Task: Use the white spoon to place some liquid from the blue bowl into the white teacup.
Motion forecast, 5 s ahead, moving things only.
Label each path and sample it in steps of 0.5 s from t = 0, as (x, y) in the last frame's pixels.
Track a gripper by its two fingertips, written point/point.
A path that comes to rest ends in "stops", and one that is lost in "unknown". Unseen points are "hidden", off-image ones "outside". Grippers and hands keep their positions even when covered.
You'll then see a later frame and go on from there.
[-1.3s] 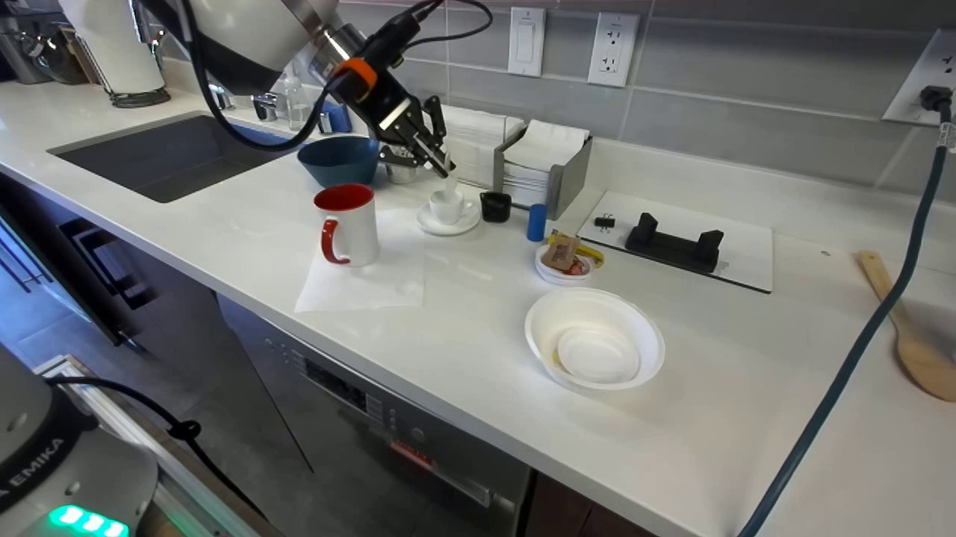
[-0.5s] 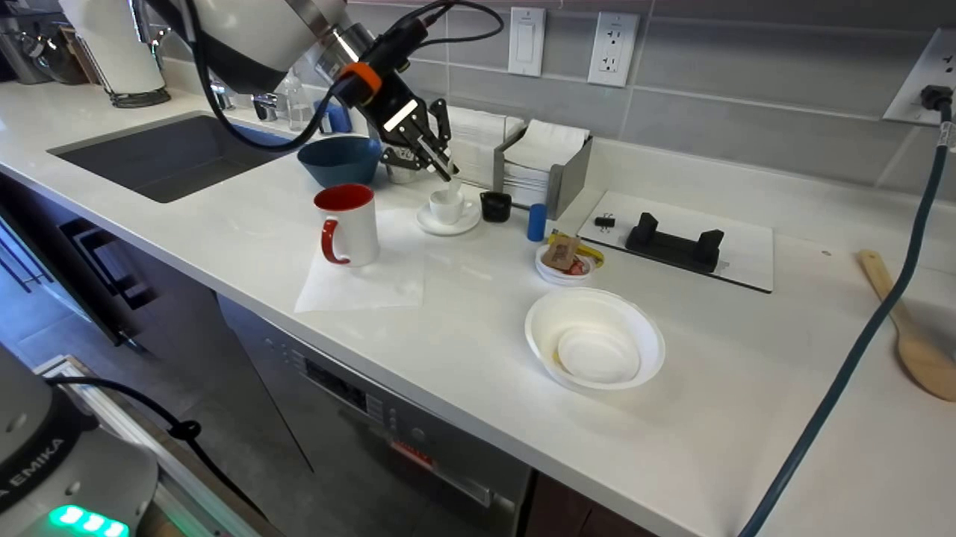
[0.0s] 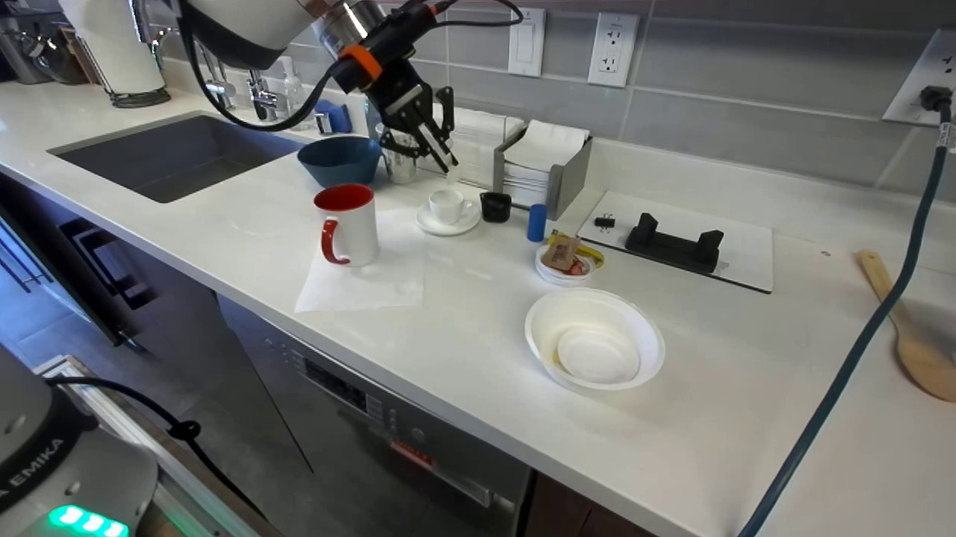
white plastic spoon: (451, 175) (440, 179) (429, 183) (416, 191) (405, 213) (407, 229) (405, 239) (401, 255) (403, 270) stops
gripper: (455, 163)/(448, 167) (444, 168)/(437, 171) (433, 173)/(425, 175) (421, 184)/(413, 185) (408, 207)/(399, 208) (413, 226)/(405, 227) (410, 230)/(402, 230) (402, 250)/(394, 250) (409, 264)/(401, 265) (428, 256)/(398, 257) (459, 226)/(399, 230)

